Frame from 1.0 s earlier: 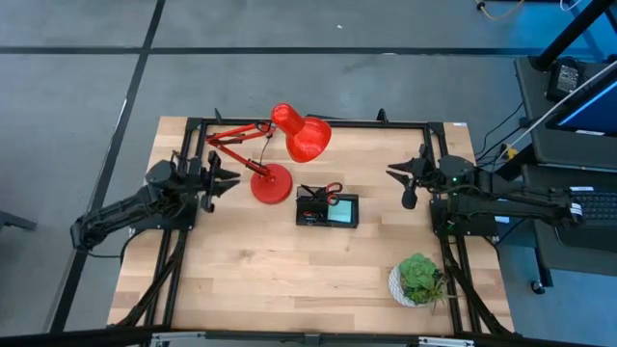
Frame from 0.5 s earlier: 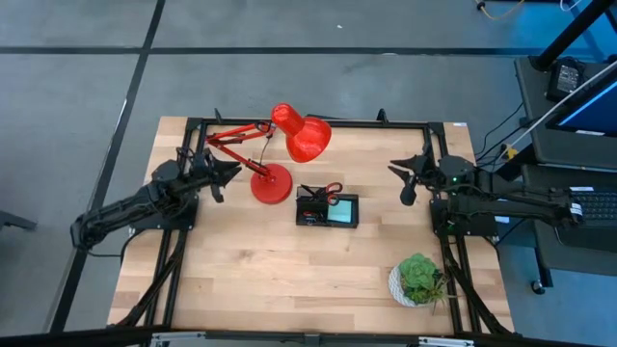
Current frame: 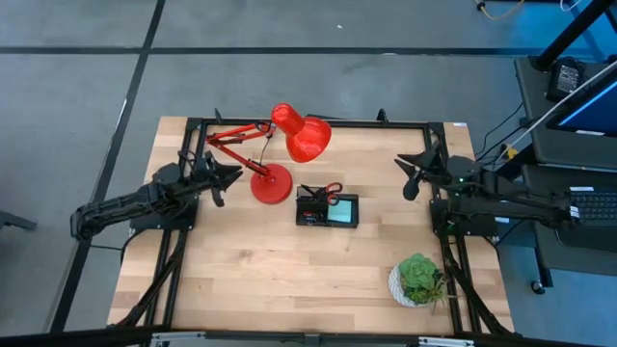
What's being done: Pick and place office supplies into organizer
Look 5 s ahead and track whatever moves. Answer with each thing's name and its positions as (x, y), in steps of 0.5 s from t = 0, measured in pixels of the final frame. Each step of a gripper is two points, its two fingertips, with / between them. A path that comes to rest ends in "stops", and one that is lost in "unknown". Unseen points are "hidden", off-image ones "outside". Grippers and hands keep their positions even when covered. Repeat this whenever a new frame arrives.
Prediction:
robot's right gripper: (394, 160)/(397, 156) (404, 159)/(407, 155) (413, 156)/(416, 152) (405, 158)/(408, 153) (394, 163)/(397, 159) stops

